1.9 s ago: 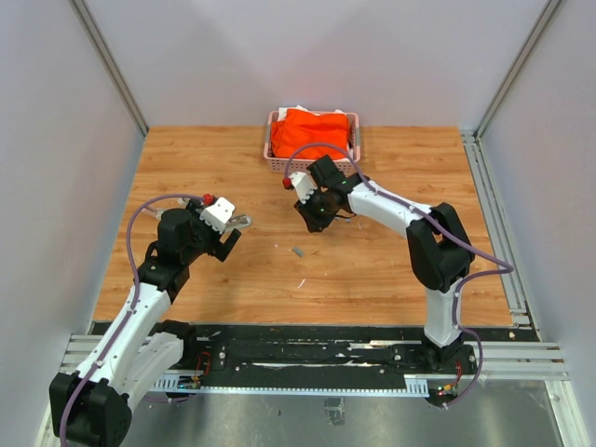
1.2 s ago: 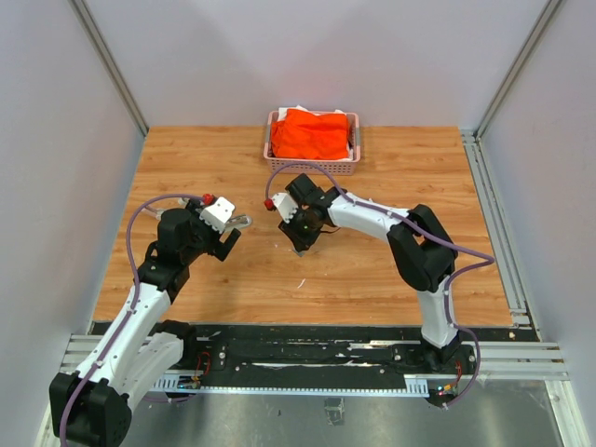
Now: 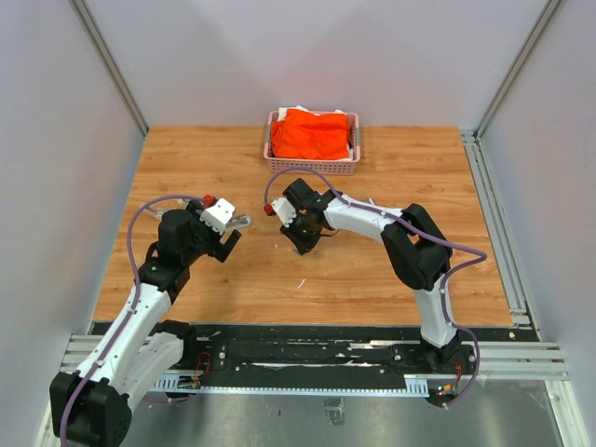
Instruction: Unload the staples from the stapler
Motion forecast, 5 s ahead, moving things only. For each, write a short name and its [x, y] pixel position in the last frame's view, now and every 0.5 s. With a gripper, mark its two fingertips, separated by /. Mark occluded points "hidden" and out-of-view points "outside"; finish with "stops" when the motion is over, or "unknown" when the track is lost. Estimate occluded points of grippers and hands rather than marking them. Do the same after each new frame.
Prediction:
long staple strip: [298, 251] [297, 251] [325, 214] [349, 204] [362, 200] [366, 202] [370, 204] stops
robot's right gripper: [301, 253]/[302, 251] [301, 251]/[301, 251] [327, 216]/[328, 216] [360, 198]/[360, 198] [370, 202]/[371, 202] [373, 205]/[374, 205] stops

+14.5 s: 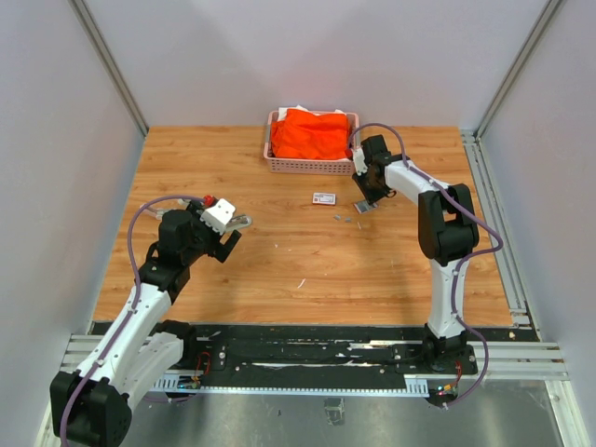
robot's right gripper: [371, 203]/[375, 200] [371, 202]/[377, 199] [370, 202]/[378, 198] [370, 176]/[379, 170] [358, 204]/[363, 197] [346, 220]/[348, 213] [347, 221]/[349, 215] [346, 216]/[347, 211] [346, 217]/[347, 213] stops

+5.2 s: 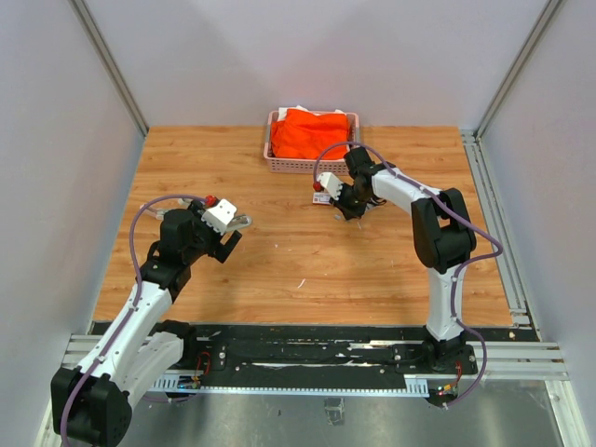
short staple strip: [347, 220] [346, 220] [346, 220] [346, 220] [346, 220] [346, 219] [352, 216] [362, 206] [372, 197] [373, 201] [371, 201]
robot's right gripper: [346, 219]/[346, 218] [345, 214]/[345, 213] [347, 214]/[349, 211] [346, 218]/[348, 214] [346, 219]/[347, 216] [346, 217]/[346, 217] [349, 215]/[350, 215] [363, 202]/[363, 202] [373, 193]/[373, 193] [371, 198]/[372, 198] [369, 198]/[370, 198]

